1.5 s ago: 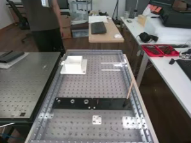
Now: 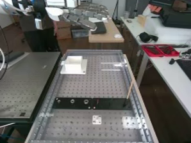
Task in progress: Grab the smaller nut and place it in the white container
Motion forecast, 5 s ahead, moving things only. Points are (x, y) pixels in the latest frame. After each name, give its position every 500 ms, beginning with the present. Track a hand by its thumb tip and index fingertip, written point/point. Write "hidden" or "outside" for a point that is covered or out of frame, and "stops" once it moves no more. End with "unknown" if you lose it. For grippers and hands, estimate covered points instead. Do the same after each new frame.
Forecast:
five-fingered robot hand: (95, 29)/(107, 19) (83, 48)/(94, 38) (70, 66)/(81, 56) (57, 85)/(69, 75) (58, 94)/(69, 84) (58, 102)/(69, 93) (59, 109)/(71, 100) (59, 112)/(71, 104) (58, 117)/(69, 109) (58, 119)/(70, 111) (59, 120)/(70, 112)
human hand in black glove on the left: outside outside outside (26, 15)/(24, 18) (27, 19)/(25, 22) (27, 23)/(26, 27) (28, 26)/(26, 30) (30, 29)/(27, 33) (31, 31)/(27, 34) (31, 32)/(27, 36) (32, 33)/(27, 36)
bare human hand on the right: (55, 34)/(56, 37) (51, 36)/(53, 38) (47, 37)/(50, 39) (43, 38)/(47, 40) stops

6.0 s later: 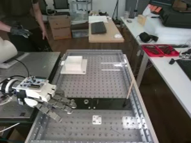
five-fingered robot hand: (61, 121)/(71, 112) (61, 121)/(71, 113) (61, 122)/(71, 113) (61, 121)/(71, 113) (61, 121)/(72, 113) (62, 121)/(72, 112) (62, 120)/(73, 112) (63, 120)/(74, 111) (64, 119)/(75, 110) (69, 109)/(79, 100) (82, 85)/(89, 77)
human hand in black glove on the left: (32, 34)/(27, 37) (32, 34)/(27, 37) (32, 34)/(27, 37) (32, 34)/(27, 37) (32, 34)/(28, 37) (32, 34)/(28, 37) (32, 34)/(28, 37) (33, 33)/(29, 37) (32, 32)/(28, 36) (33, 29)/(30, 32) (38, 24)/(35, 27)

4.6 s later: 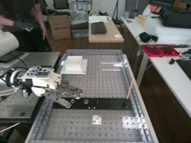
five-fingered robot hand: (70, 106)/(80, 97) (85, 80)/(91, 72) (89, 67)/(92, 60) (90, 59)/(93, 53) (92, 61)/(94, 54) (101, 57)/(106, 49) (118, 49)/(127, 38) (126, 48)/(137, 35) (124, 50)/(136, 38) (122, 52)/(134, 39) (120, 51)/(132, 38)
human hand in black glove on the left: (33, 28)/(30, 31) (39, 23)/(36, 26) (42, 22)/(39, 25) outside (46, 18)/(44, 21) outside outside outside outside outside outside

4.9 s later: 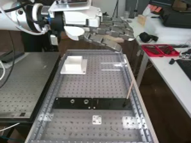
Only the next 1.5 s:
five-fingered robot hand: (121, 51)/(133, 39) (118, 50)/(130, 38) (116, 48)/(128, 37) (114, 48)/(126, 36)

